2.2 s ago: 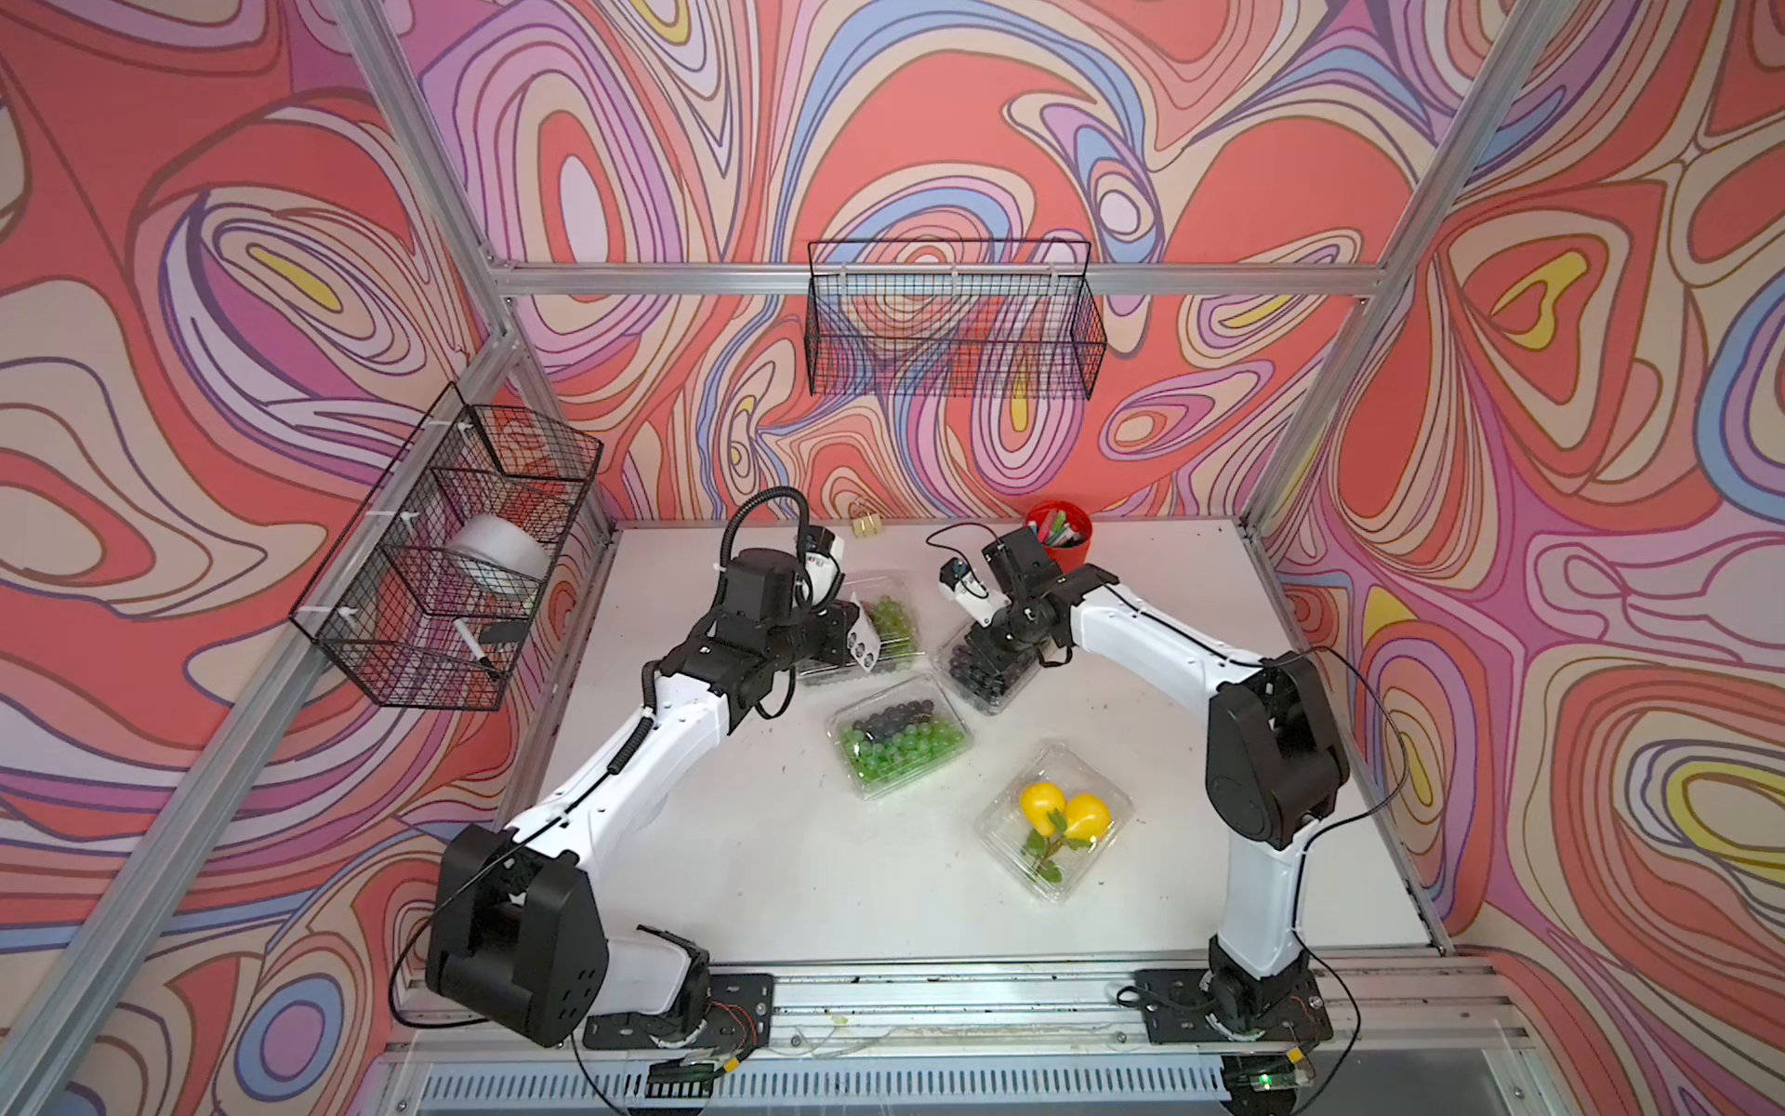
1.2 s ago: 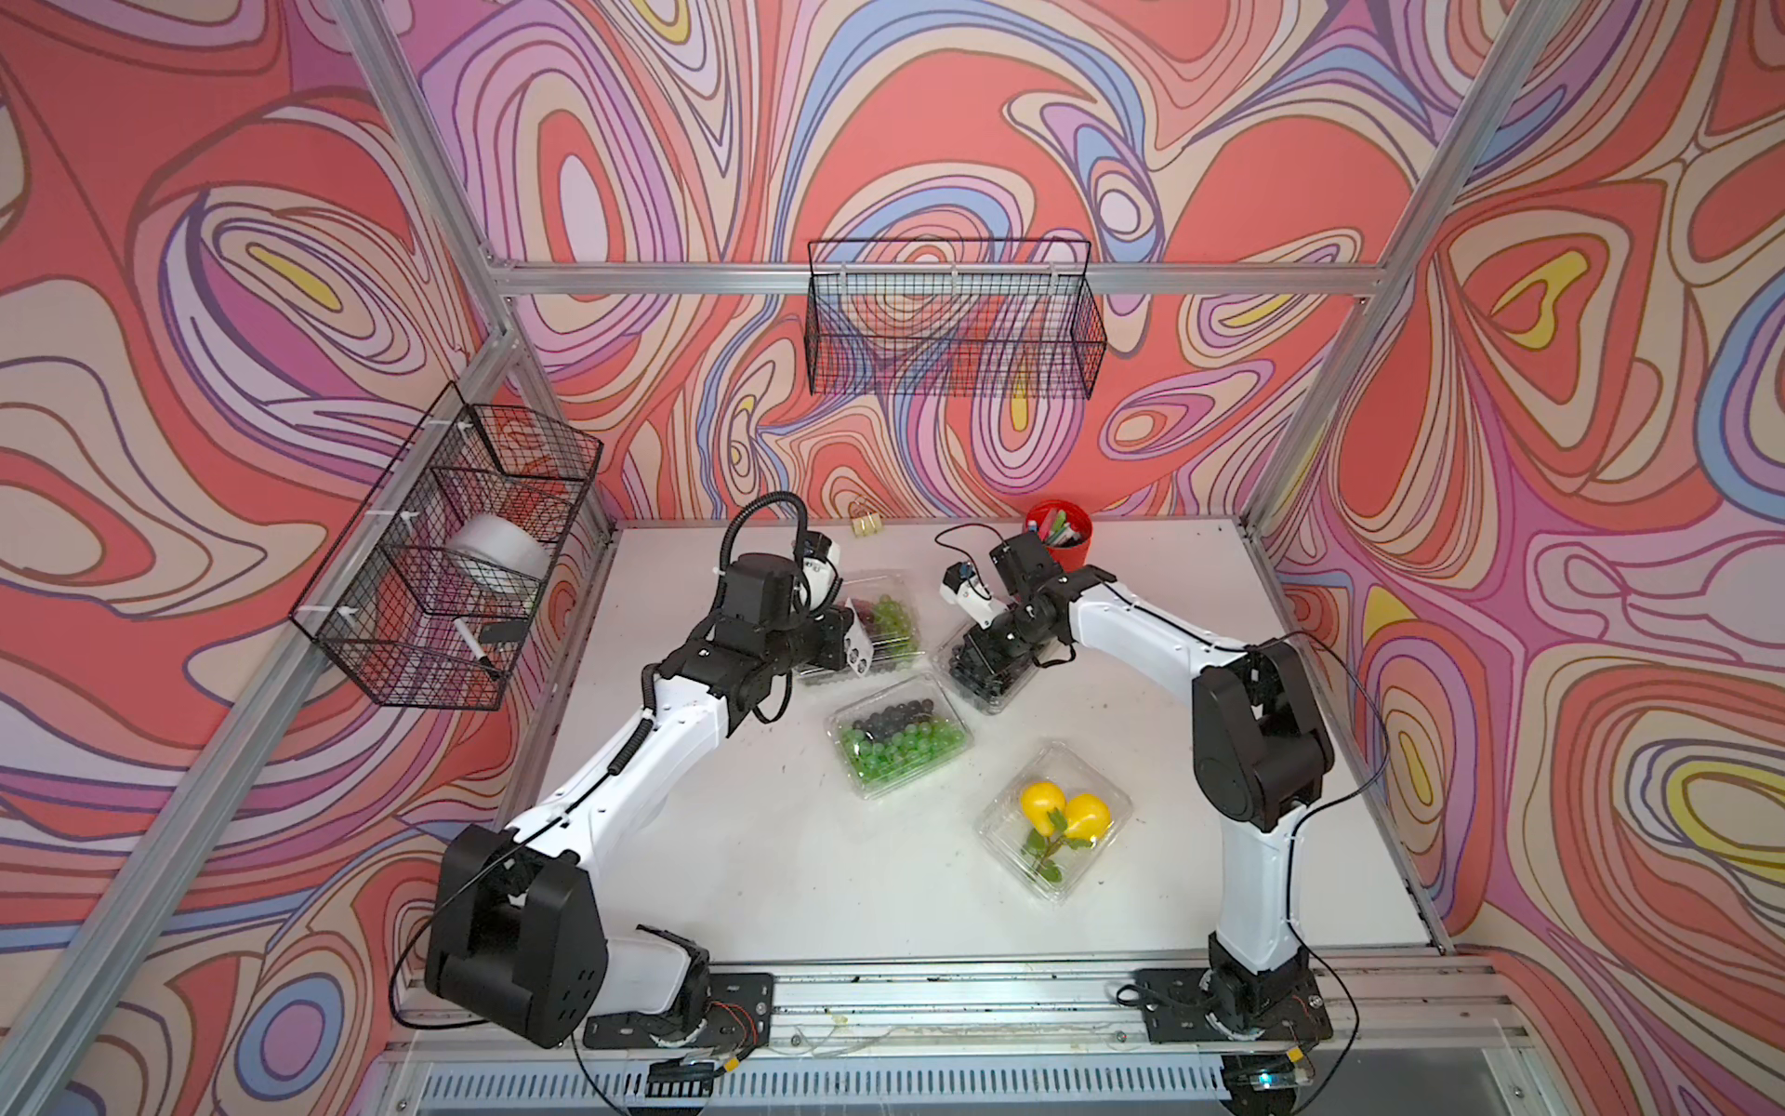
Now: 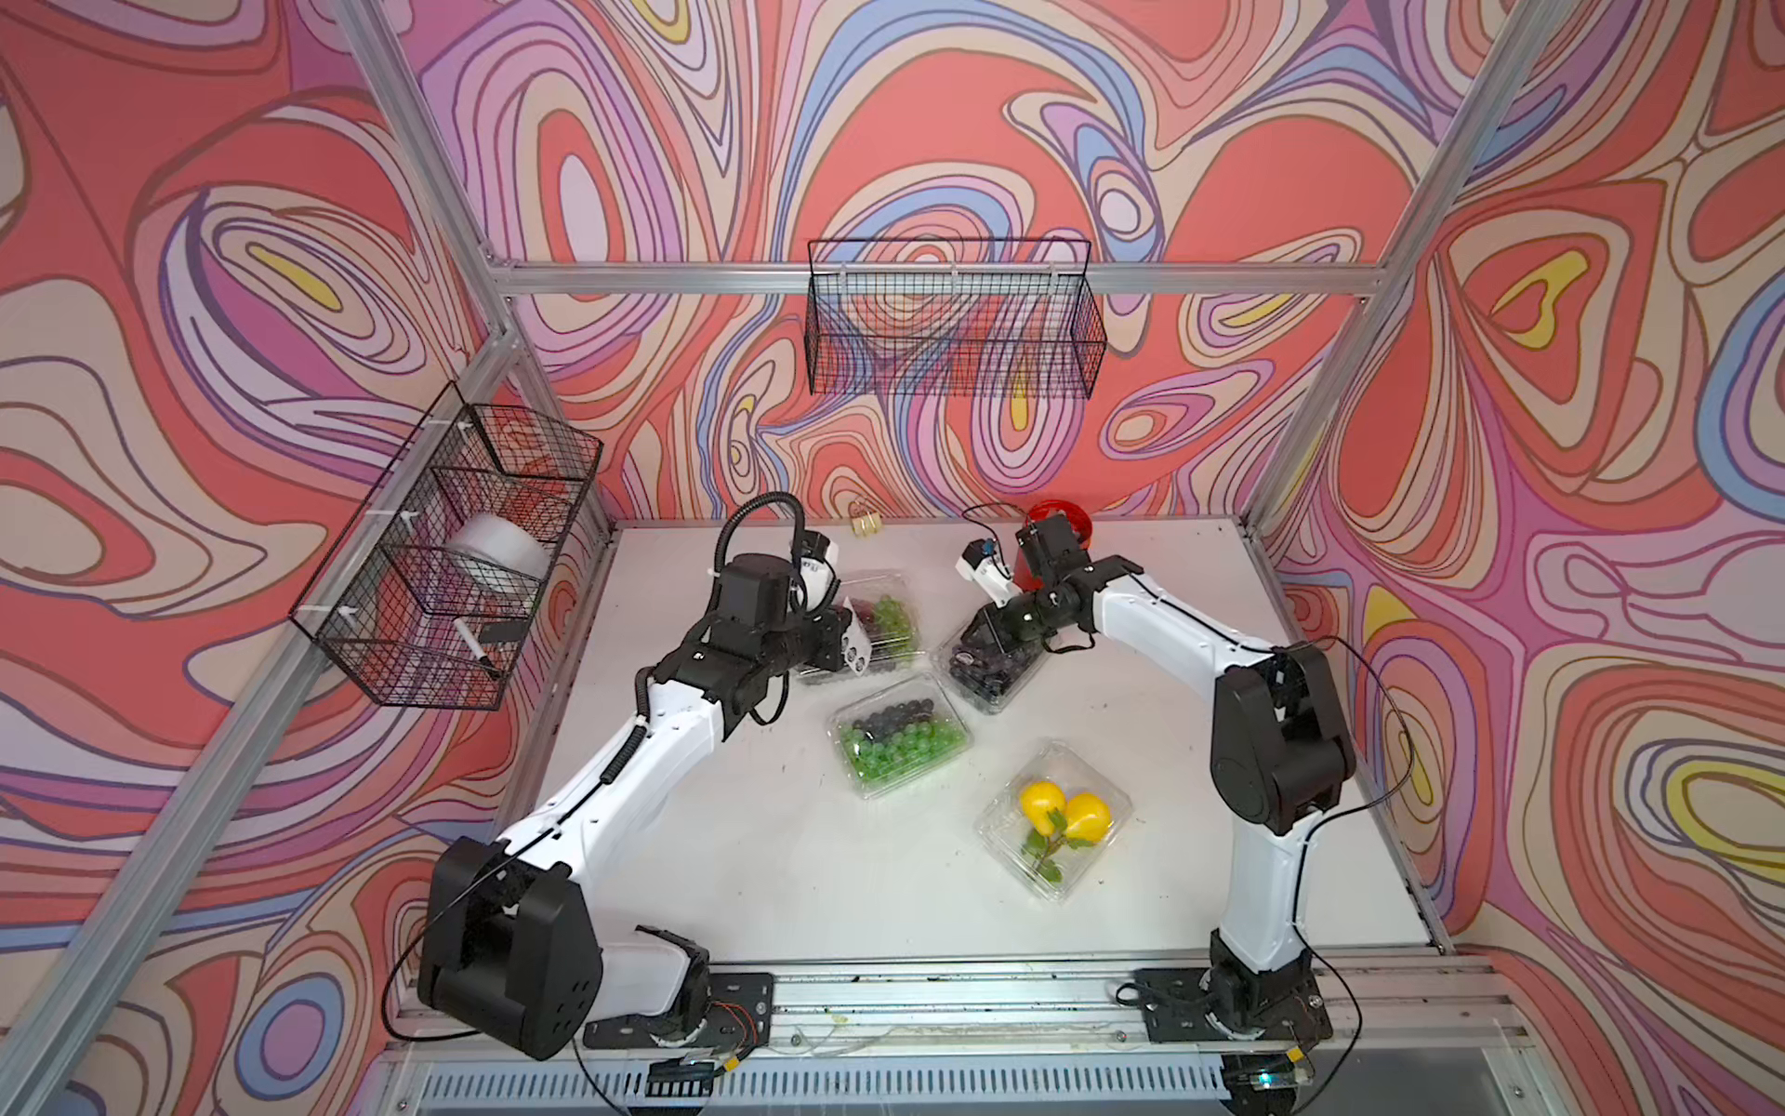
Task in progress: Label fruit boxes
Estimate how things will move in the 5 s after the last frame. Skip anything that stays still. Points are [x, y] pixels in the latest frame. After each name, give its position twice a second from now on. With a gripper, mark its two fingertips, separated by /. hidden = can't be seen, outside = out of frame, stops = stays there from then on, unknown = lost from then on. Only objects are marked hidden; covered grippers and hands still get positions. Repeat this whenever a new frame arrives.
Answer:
white sticker sheet: [856, 644] [856, 644] [856, 644] [856, 644] [856, 644] [858, 644] [889, 658] [935, 678] stops
robot's left gripper: [848, 615]/[848, 615] [848, 615]/[848, 615] [849, 615]/[849, 615] [849, 616]/[849, 616] [849, 616]/[849, 616] [849, 618]/[849, 618] [884, 633]/[884, 633] [919, 664]/[919, 664] [921, 670]/[921, 670] [920, 665]/[923, 675] [922, 654]/[929, 675]
robot's right gripper: [964, 642]/[964, 642] [965, 659]/[965, 659] [966, 663]/[966, 663] [968, 659]/[968, 659] [964, 664]/[964, 664] [959, 664]/[959, 664] [959, 636]/[968, 627] [958, 658]/[959, 635] [958, 682]/[953, 667] stops

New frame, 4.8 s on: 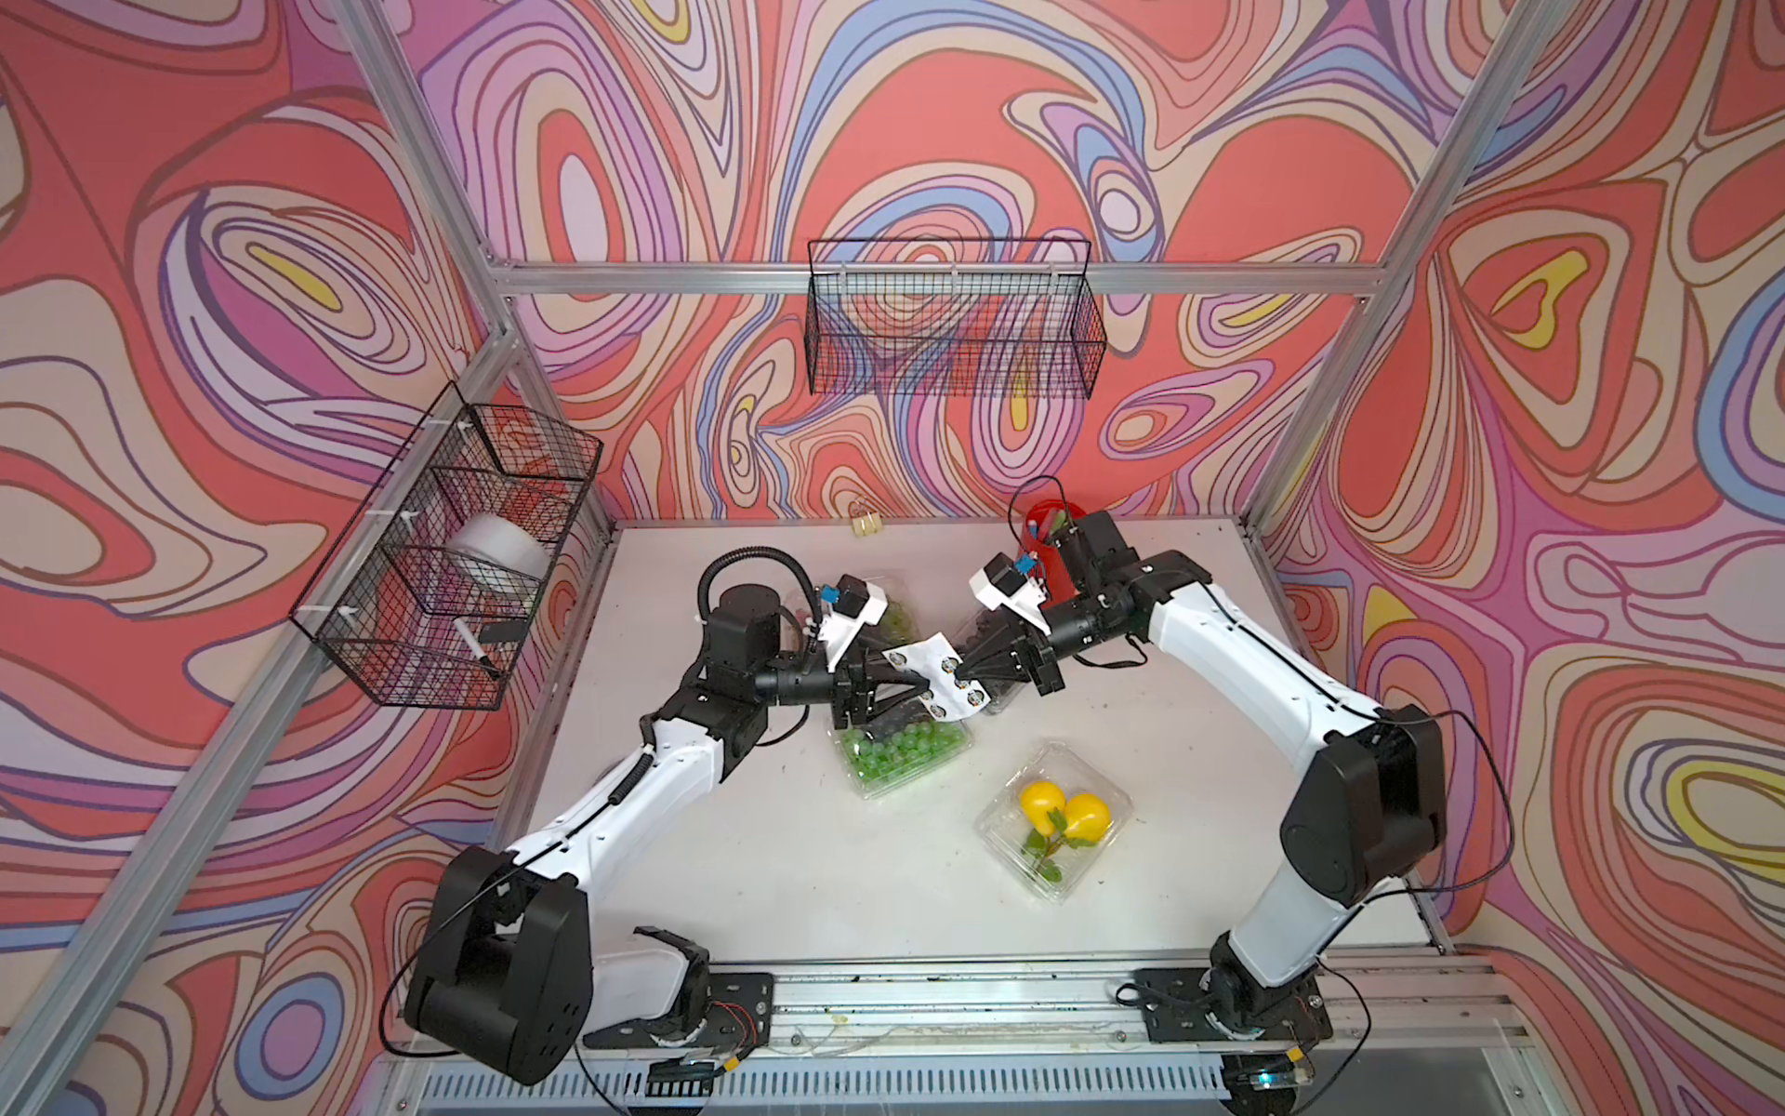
small round fruit sticker: [971, 695] [971, 684] [971, 678] [973, 684] [973, 684] [971, 684] [973, 686] [976, 686] [979, 686] [976, 682] [959, 655]
robot's left gripper: [918, 660]/[926, 684] [934, 645]/[938, 664] [937, 654]/[938, 662] [938, 653]/[938, 654] [938, 657]/[938, 657] [937, 659]/[937, 659] [940, 660]/[940, 660] [948, 659]/[948, 659] [950, 656]/[950, 656] [955, 656]/[955, 656] [940, 644]/[940, 644]
robot's right gripper: [958, 674]/[958, 674] [960, 657]/[960, 657] [959, 652]/[959, 652] [960, 657]/[960, 657] [961, 657]/[960, 655] [961, 656]/[960, 654] [961, 655]/[961, 655] [962, 661]/[962, 661] [963, 667]/[963, 667] [961, 664]/[961, 664] [967, 645]/[967, 633]

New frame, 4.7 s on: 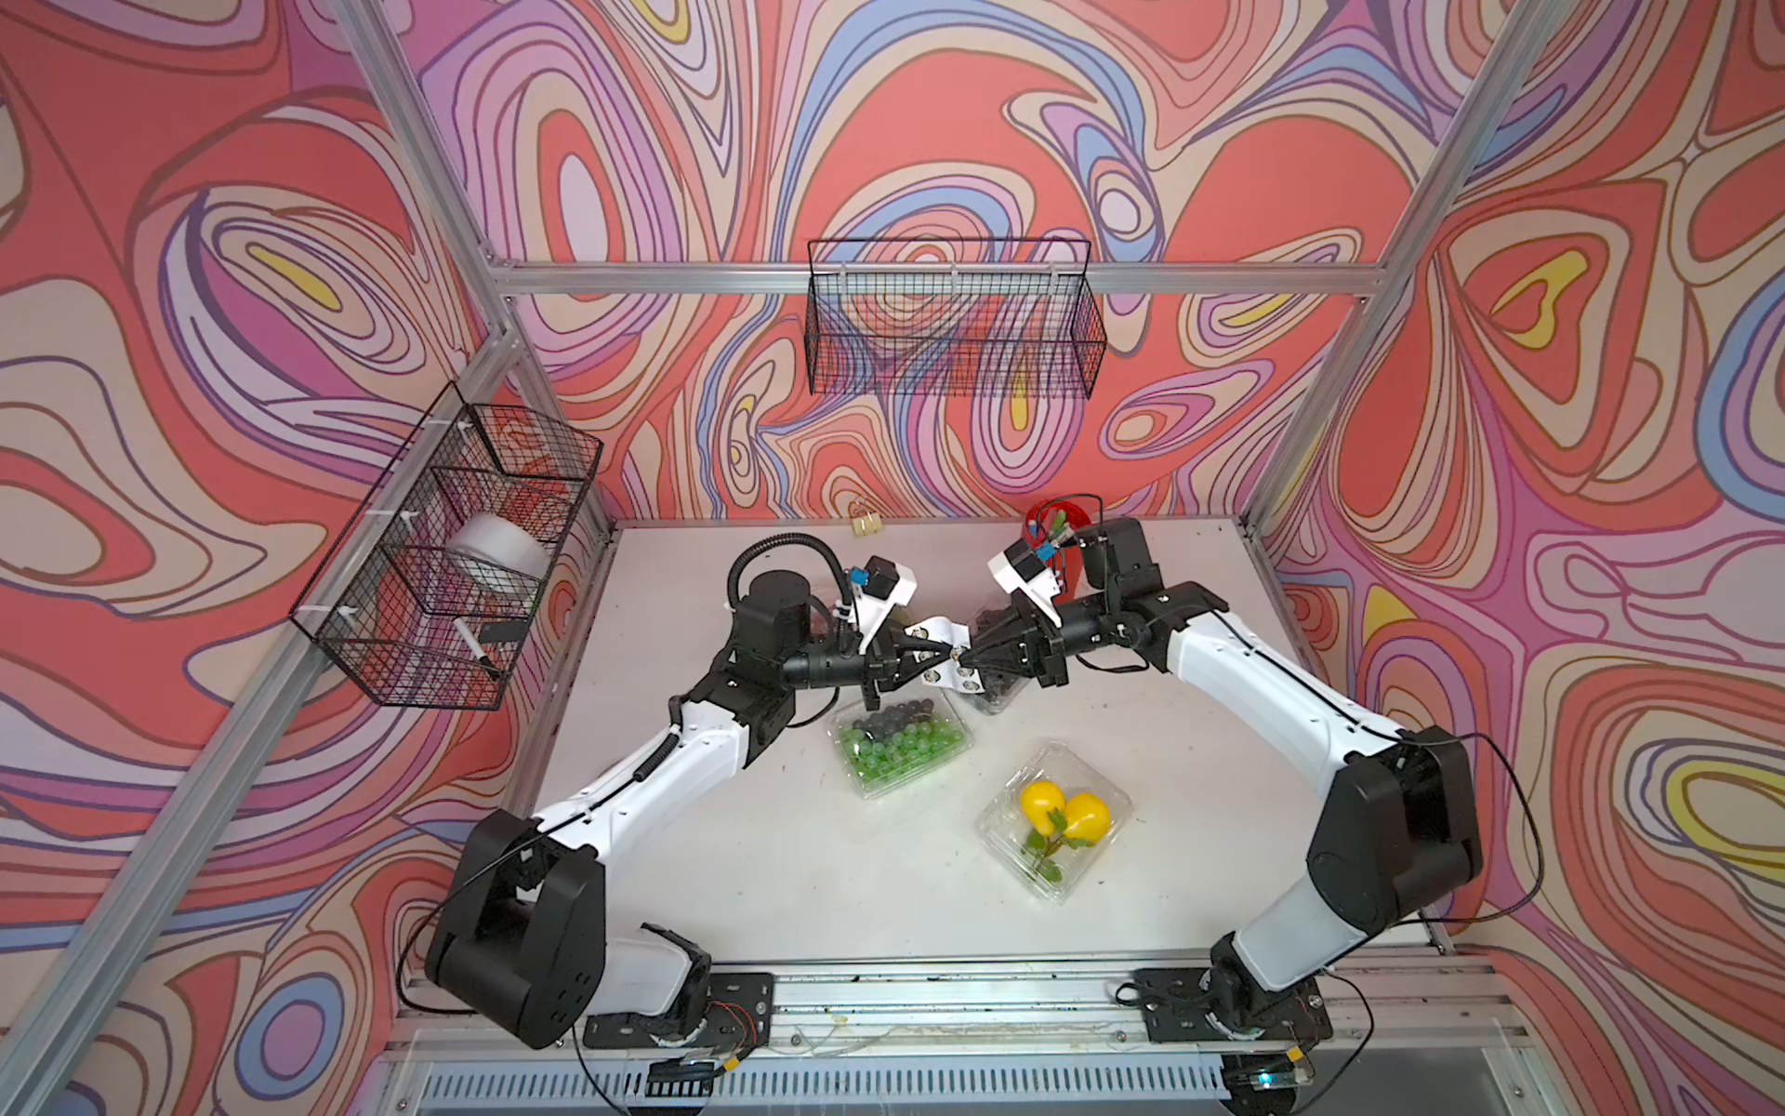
white sticker sheet: [946, 656] [925, 640] [911, 631] stops
small round fruit sticker: [973, 678] [947, 634] [929, 608] [925, 608] stops
robot's left gripper: [953, 652]/[953, 652] [930, 631]/[930, 631] [916, 626]/[916, 626] stops
robot's right gripper: [961, 660]/[960, 657] [977, 617]/[982, 603] [936, 618]/[946, 598] [922, 614]/[932, 597] [917, 617]/[926, 604] [923, 613]/[924, 611] [928, 619]/[931, 616] [922, 624]/[932, 611] [915, 622]/[924, 610] [913, 615]/[918, 608] [920, 608]/[920, 608]

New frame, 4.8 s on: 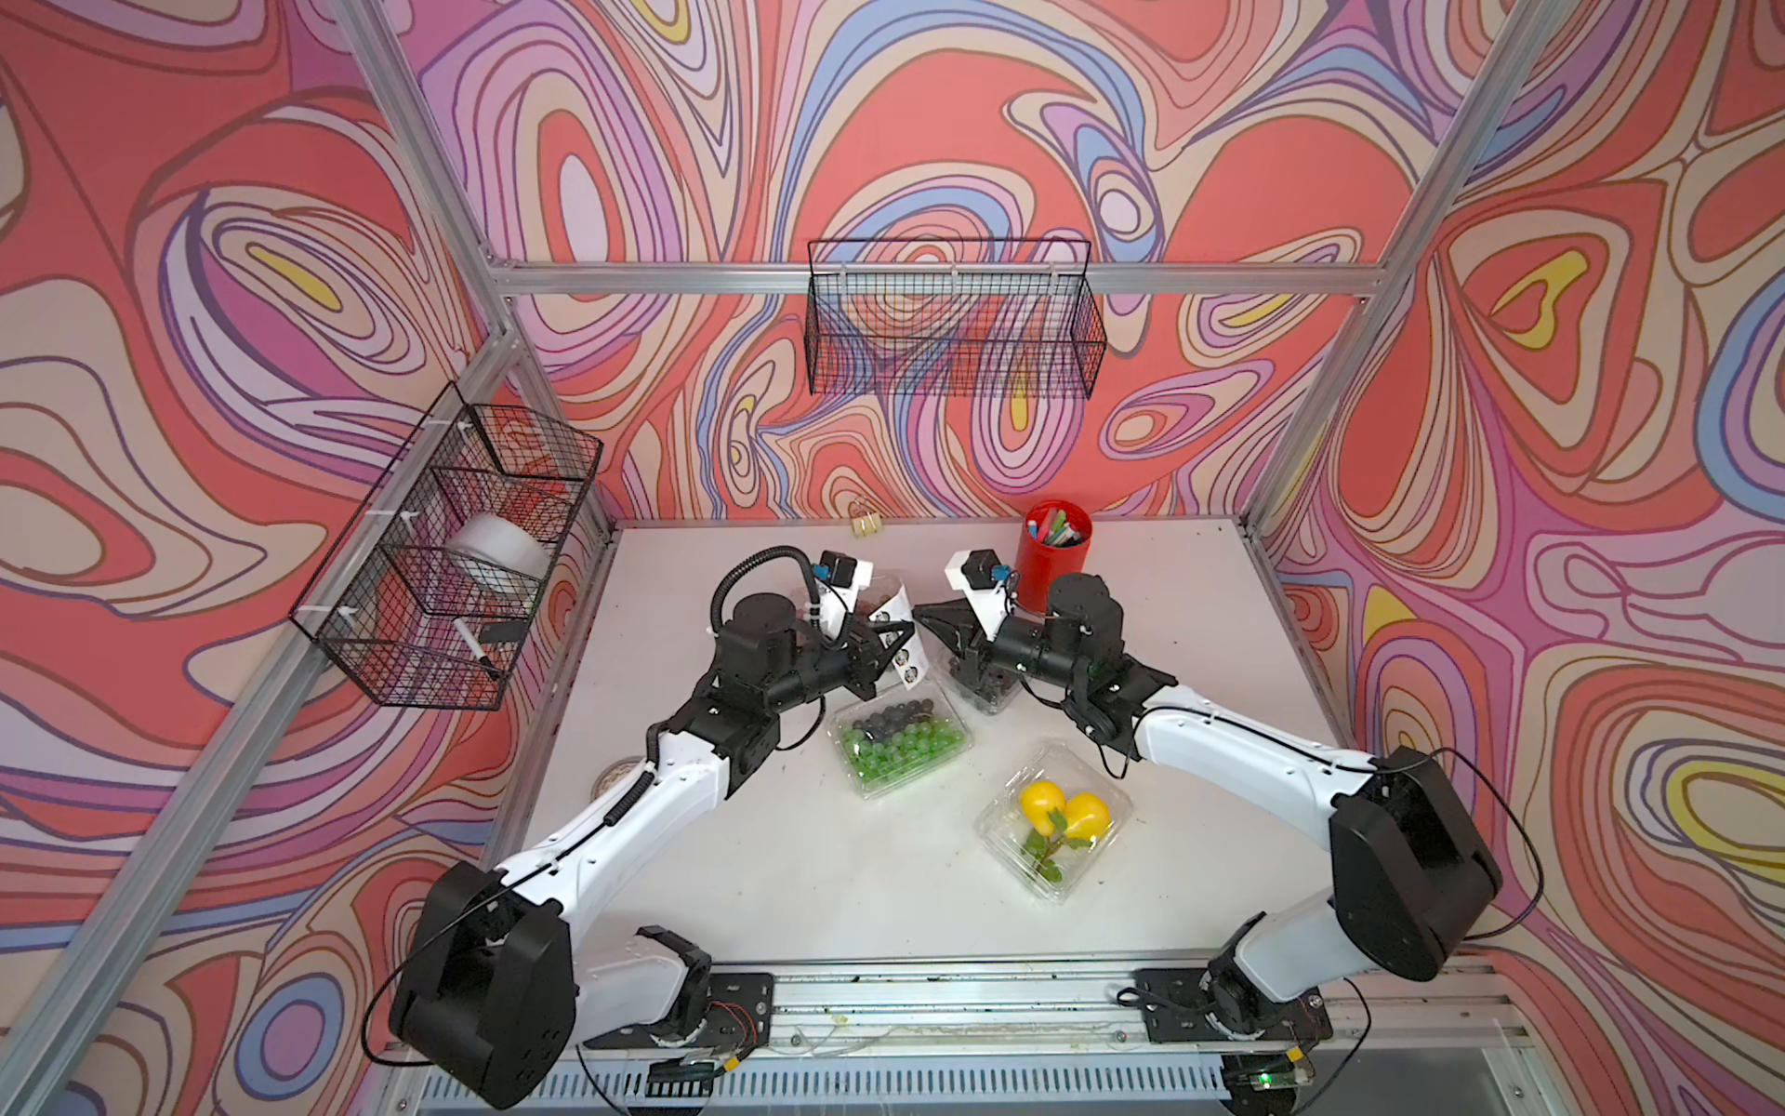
small round fruit sticker: [912, 614] [915, 614] [917, 614] [918, 613] [918, 610] [926, 607] [949, 611] [1017, 710] [1054, 779] stops
robot's left gripper: [912, 627]/[912, 627] [912, 630]/[912, 630] [912, 631]/[912, 631] [913, 631]/[913, 631] [914, 629]/[914, 629] [913, 629]/[913, 629] [913, 631]/[913, 631] [928, 651]/[928, 651] stops
robot's right gripper: [914, 612]/[914, 612] [938, 607]/[938, 607] [942, 617]/[949, 610] [919, 622]/[928, 610] [918, 617]/[922, 611] [930, 607]/[930, 607] [950, 611]/[950, 611] [1023, 695]/[1023, 695] [1075, 782]/[1075, 782] [1057, 785]/[1057, 785] [1038, 787]/[1048, 787]

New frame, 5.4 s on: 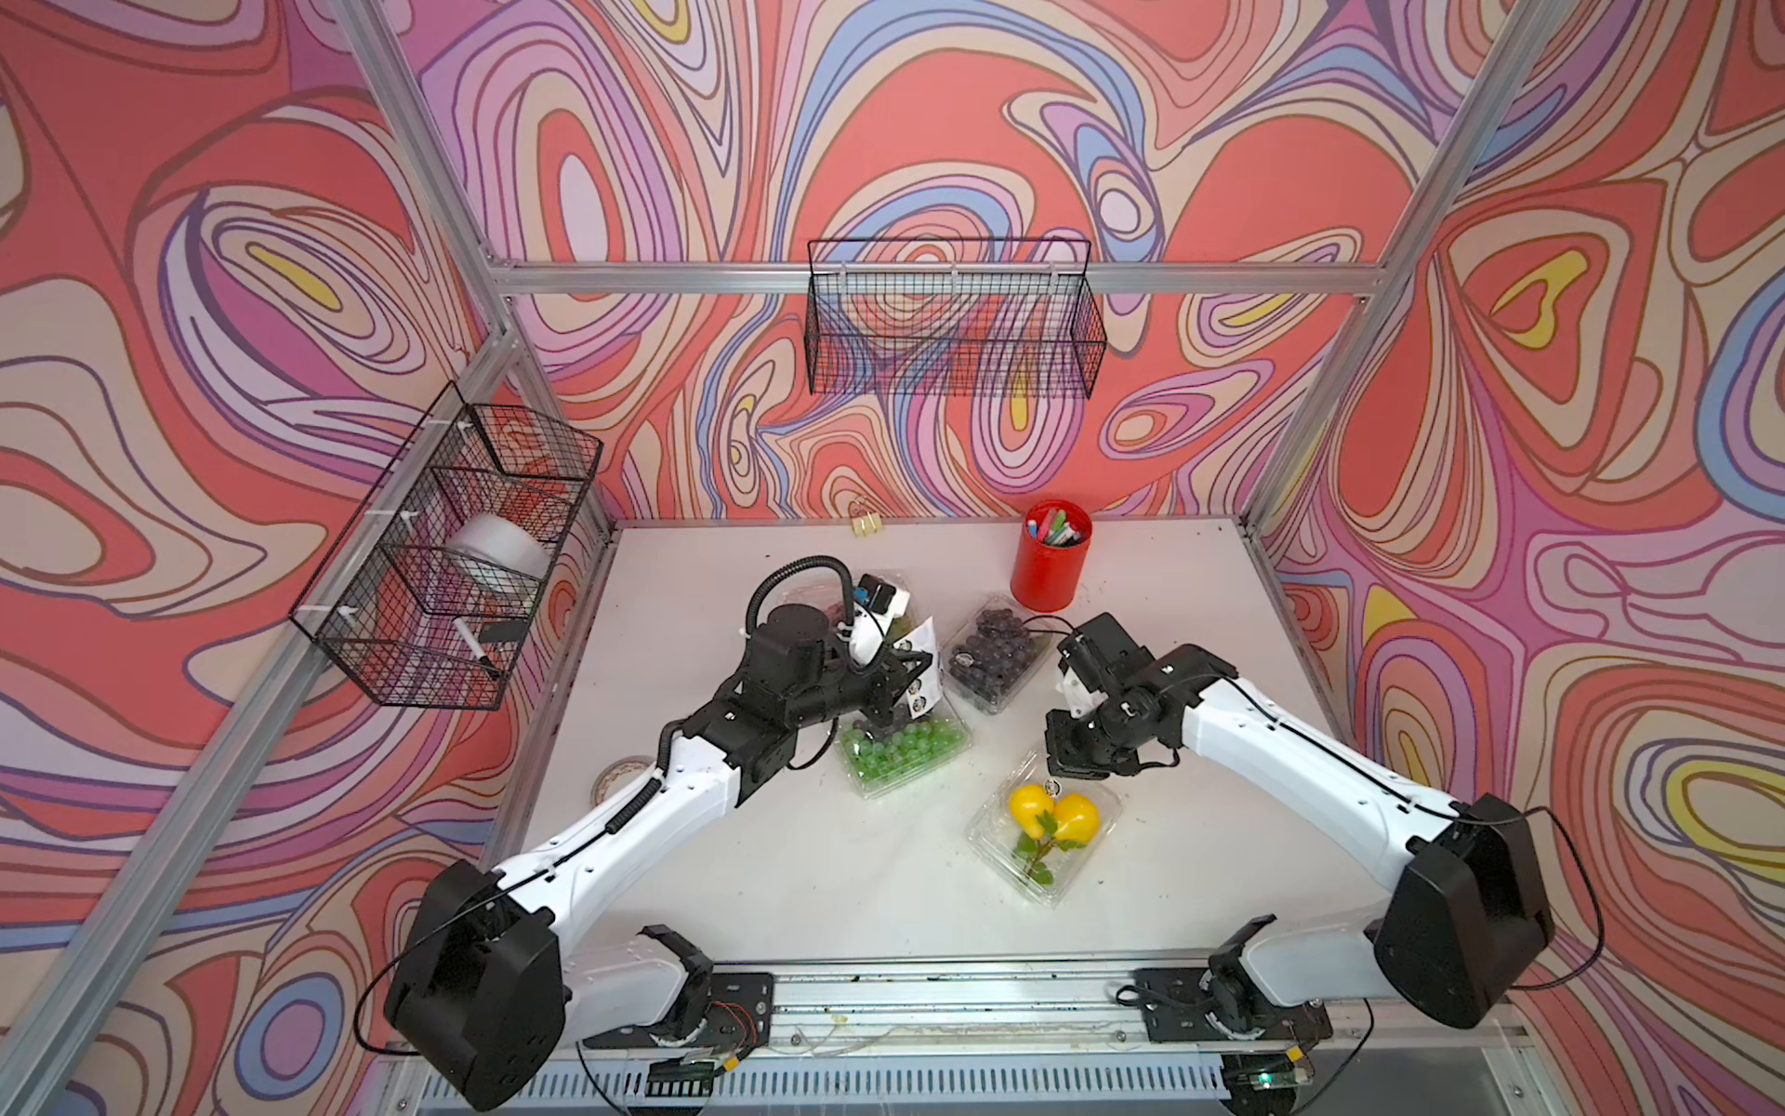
white sticker sheet: [915, 667] [915, 667] [939, 677] [960, 695] [967, 695] [968, 687] stops
robot's left gripper: [930, 658]/[930, 658] [930, 658]/[930, 658] [949, 670]/[949, 670] [970, 695]/[970, 695] stops
robot's right gripper: [1053, 770]/[1053, 770] [1050, 788]/[1050, 788] [1023, 721]/[1046, 714] [992, 722]/[1001, 694] [997, 716]/[998, 705] stops

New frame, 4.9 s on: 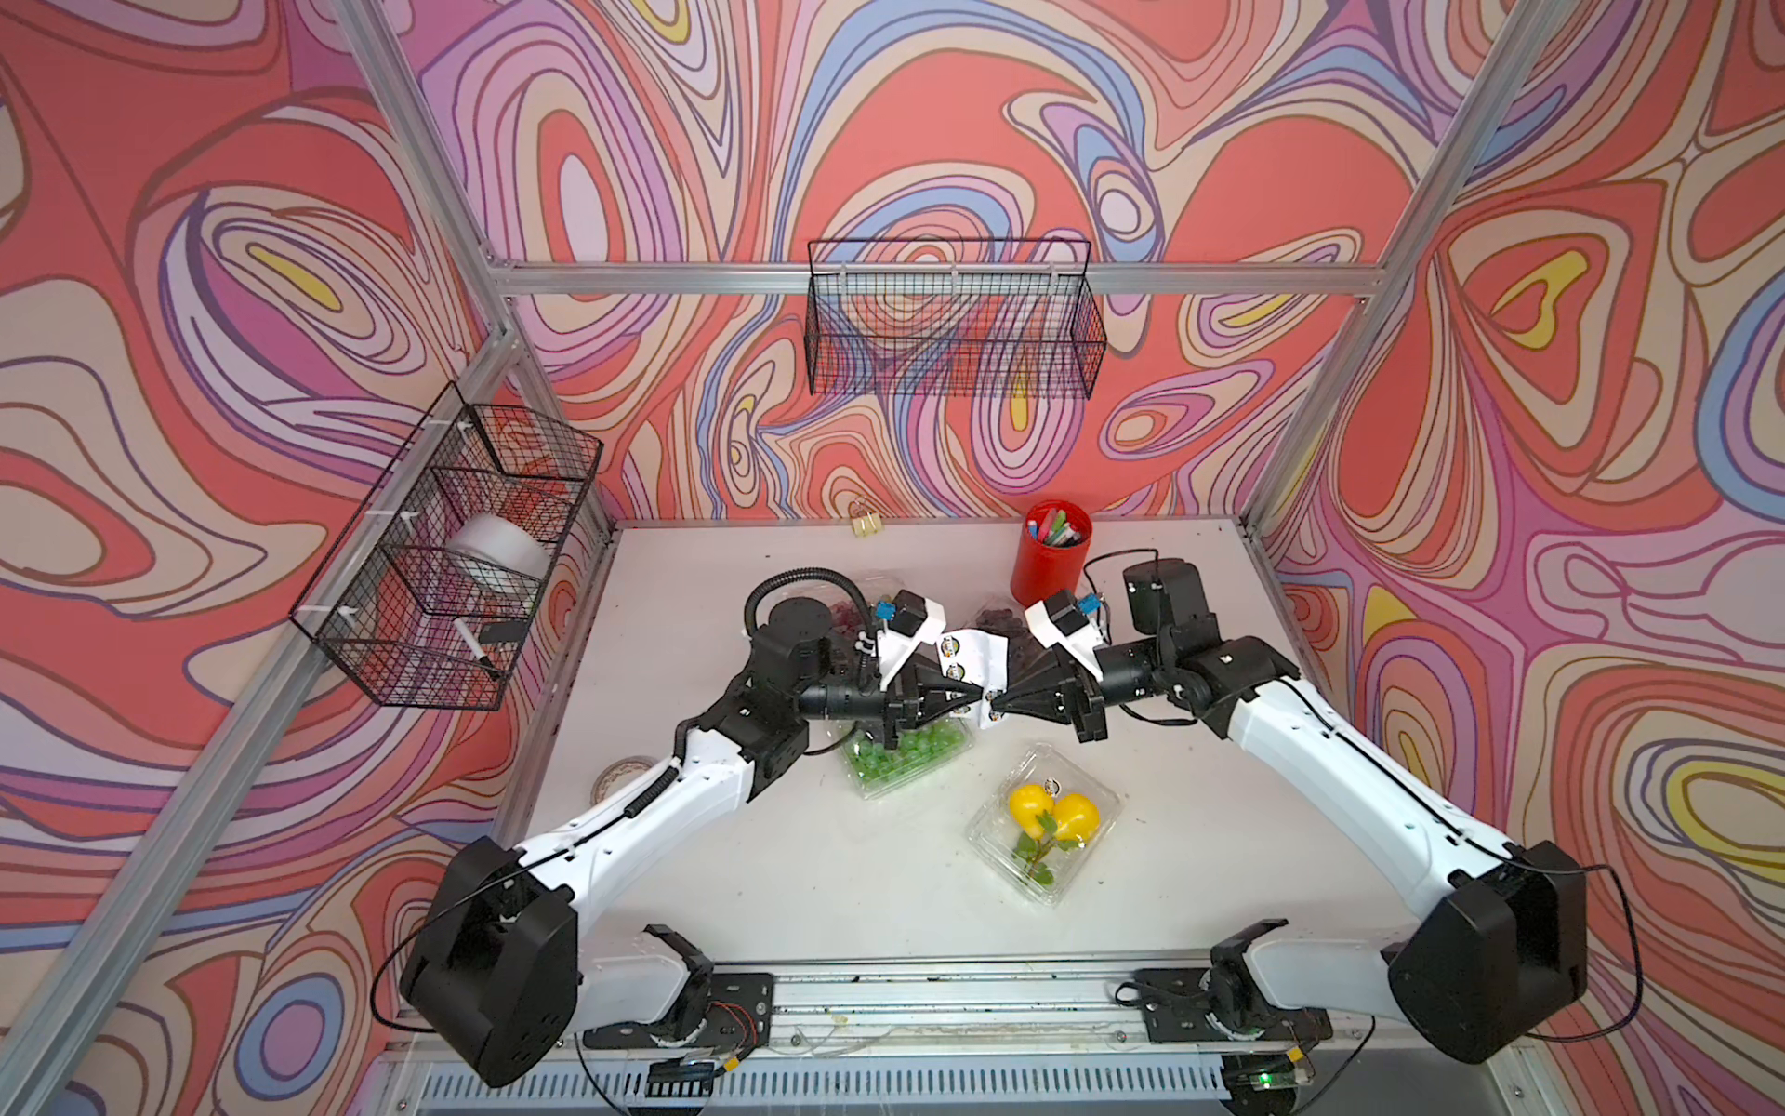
robot's left gripper: [982, 693]/[982, 693] [985, 693]/[985, 693] [976, 681]/[983, 704] [979, 700]/[983, 736] [992, 690]/[995, 721] [1003, 689]/[1004, 705] [1007, 694]/[1007, 697] [1008, 695]/[1008, 695] [1014, 692]/[1014, 692] [1013, 683]/[1013, 683] [988, 658]/[988, 658]
robot's right gripper: [993, 703]/[993, 703] [990, 703]/[990, 703] [1017, 691]/[1017, 691] [1024, 695]/[1024, 695] [1025, 704]/[1025, 704] [1024, 703]/[1024, 703] [1024, 703]/[1024, 703] [1025, 703]/[1025, 703] [1021, 706]/[1021, 706] [1016, 695]/[1016, 695] [1027, 677]/[1034, 657]

